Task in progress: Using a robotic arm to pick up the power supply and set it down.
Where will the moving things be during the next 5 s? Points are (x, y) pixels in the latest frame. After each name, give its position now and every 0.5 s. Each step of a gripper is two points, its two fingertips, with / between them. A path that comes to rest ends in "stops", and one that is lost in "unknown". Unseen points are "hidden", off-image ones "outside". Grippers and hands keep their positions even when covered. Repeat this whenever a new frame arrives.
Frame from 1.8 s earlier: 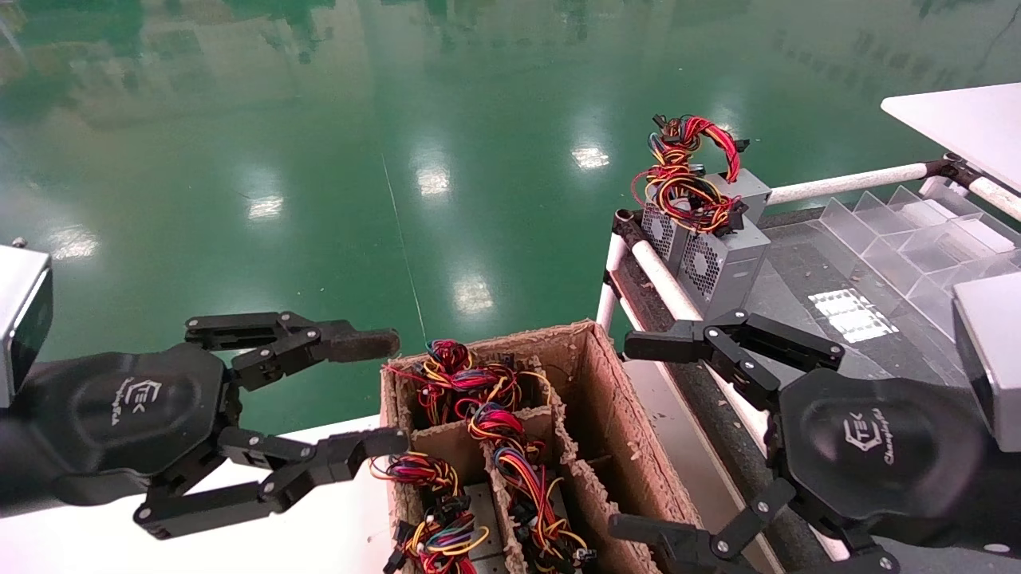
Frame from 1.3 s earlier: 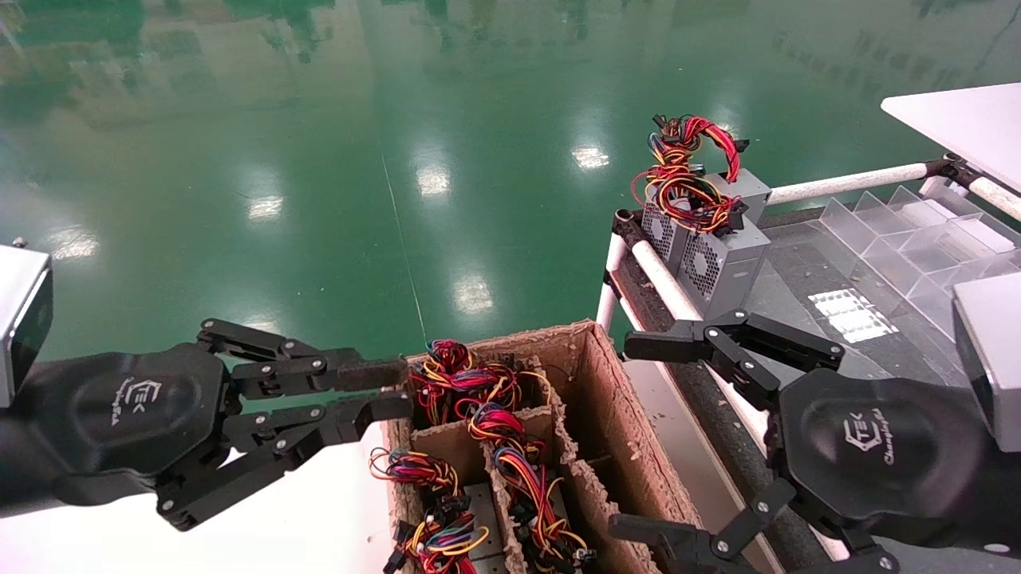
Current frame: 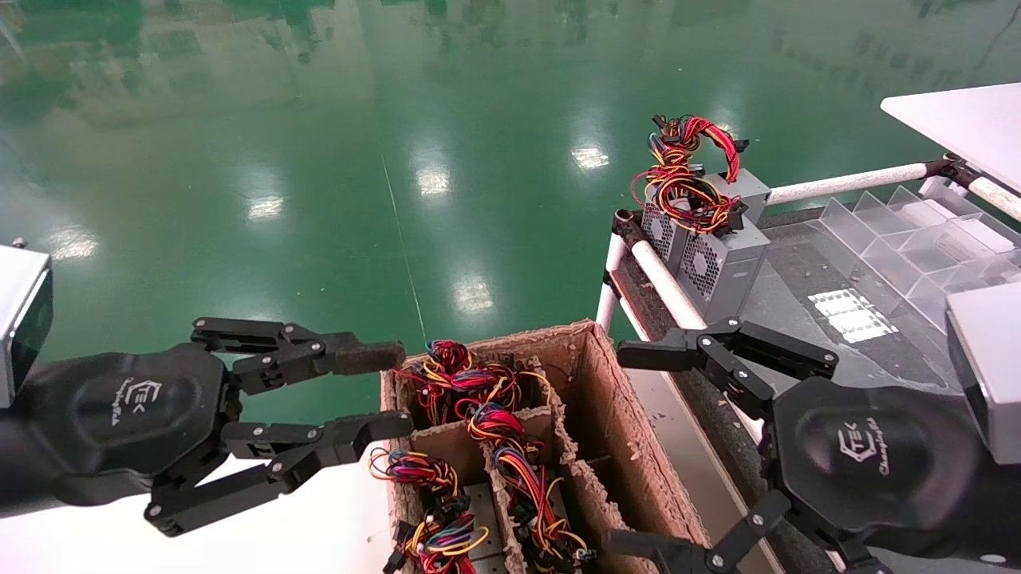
grey power supply with bundled cables: hidden hidden hidden hidden hidden hidden hidden (531, 494) (625, 382) (776, 297) (825, 289)
robot's left gripper: (234, 407)/(239, 364) (214, 444)/(228, 337) (190, 471)/(215, 322) (185, 477)/(211, 319) stops
robot's right gripper: (555, 471)/(578, 335) (504, 560)/(526, 435) outside outside outside outside outside (443, 386)/(448, 373) (618, 167)/(623, 158) (808, 105)/(814, 99) (837, 126)/(844, 121)

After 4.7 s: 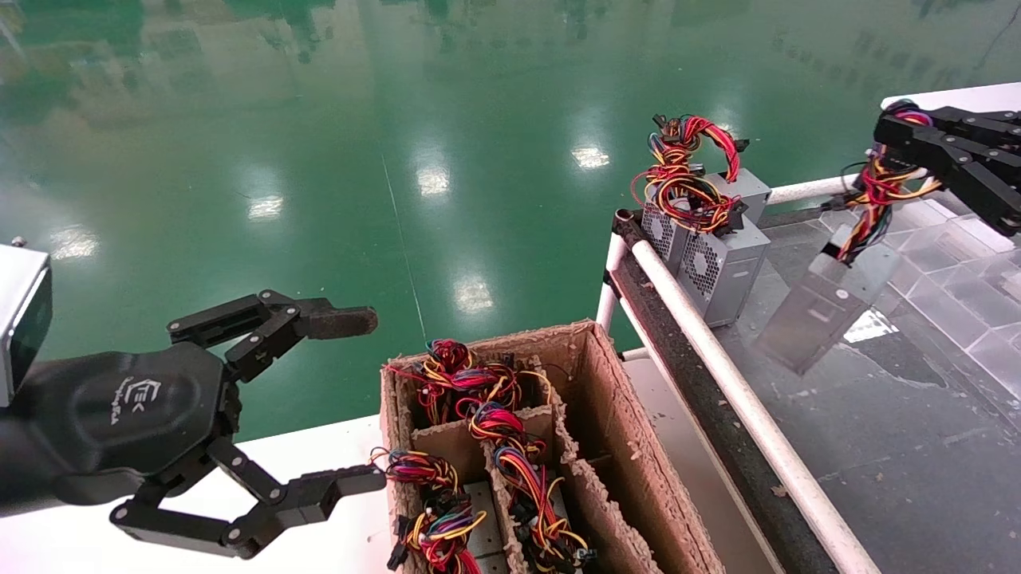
grey power supply with bundled cables: (834, 290) (819, 288) (804, 285) (788, 282) (782, 269) (769, 256) (761, 247) stops
robot's right gripper: (841, 109)/(848, 103) (825, 129)/(832, 124) (814, 120)/(821, 115) (804, 119)/(810, 114) (777, 111)/(783, 107) (754, 101)/(760, 97) (744, 109)/(749, 105) (721, 107)/(727, 103) (721, 94)/(726, 90) (718, 104)/(724, 100) (722, 96)/(738, 86)

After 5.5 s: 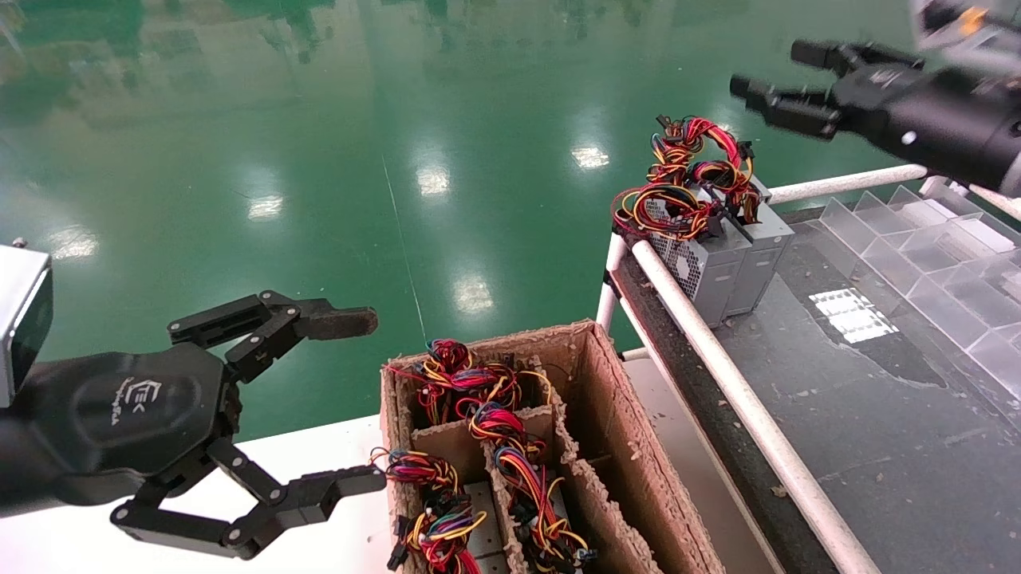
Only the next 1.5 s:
robot's right gripper: (726, 61)/(765, 39) (729, 47)/(784, 15) (702, 92)/(756, 45) (649, 188)/(693, 121)

